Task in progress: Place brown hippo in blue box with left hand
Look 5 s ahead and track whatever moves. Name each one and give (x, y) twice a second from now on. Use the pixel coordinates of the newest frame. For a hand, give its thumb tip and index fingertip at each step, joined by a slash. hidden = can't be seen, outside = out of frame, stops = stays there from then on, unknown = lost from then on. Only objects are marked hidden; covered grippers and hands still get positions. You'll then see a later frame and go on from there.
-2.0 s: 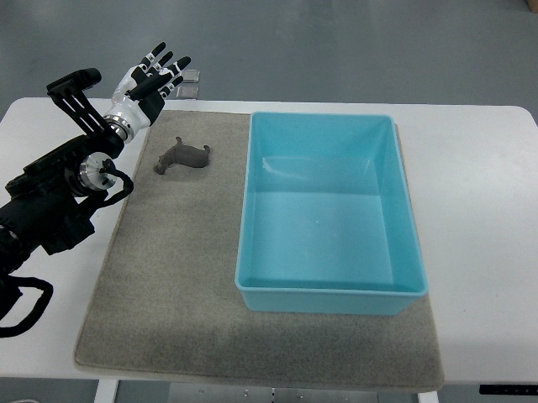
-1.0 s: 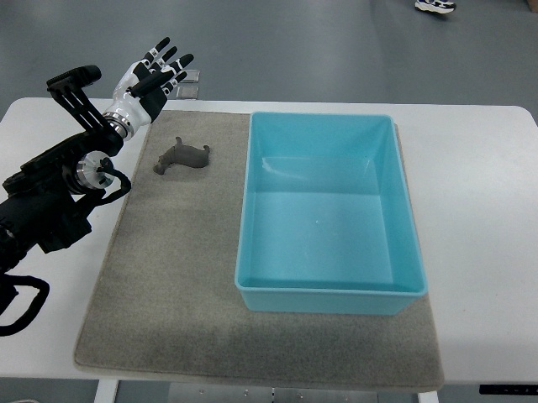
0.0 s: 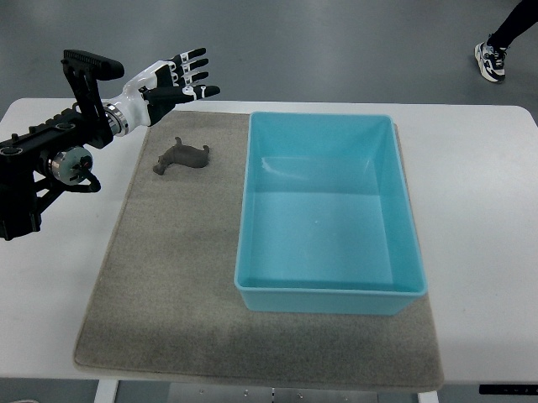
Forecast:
brown toy hippo: (183, 156) (183, 156) (183, 156) (183, 156) (183, 156) (183, 156) (183, 156) (183, 156) (183, 156) (185, 148) (207, 114)
left robot hand: (219, 90)/(204, 50) (202, 118)/(203, 73) (185, 146)/(201, 96) (174, 169)/(202, 116) (180, 174)/(210, 124) (183, 177)/(214, 128) (178, 177)/(211, 128) (177, 175)/(205, 141) (179, 167)/(199, 148) (184, 155)/(201, 139) (206, 123)/(223, 104)

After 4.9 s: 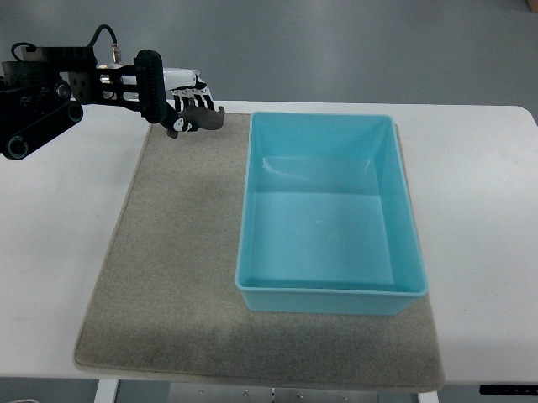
brown toy hippo: (198, 118) (246, 96) (289, 123) (332, 150) (356, 181) (358, 216) (364, 212) stops
left robot hand: (196, 128)/(213, 109) (244, 107)/(264, 86) (284, 134)/(307, 114) (324, 161)/(351, 142) (346, 187)/(381, 158) (341, 198)/(399, 134) (325, 168)/(374, 95) (271, 112)/(292, 36) (207, 40)/(196, 3) (161, 5)/(138, 0) (147, 9)/(134, 0)

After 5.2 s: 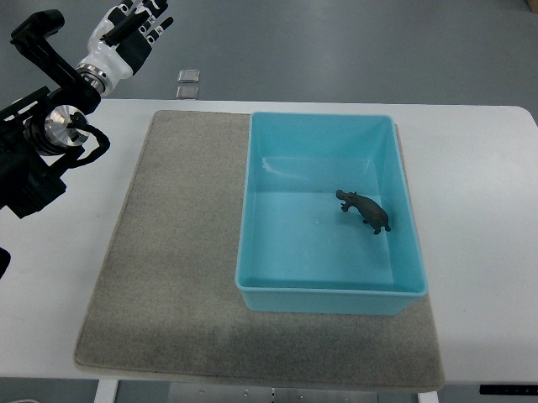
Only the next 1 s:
left robot hand: (147, 15)/(141, 0) (133, 8)/(132, 0) (139, 17)/(141, 0)

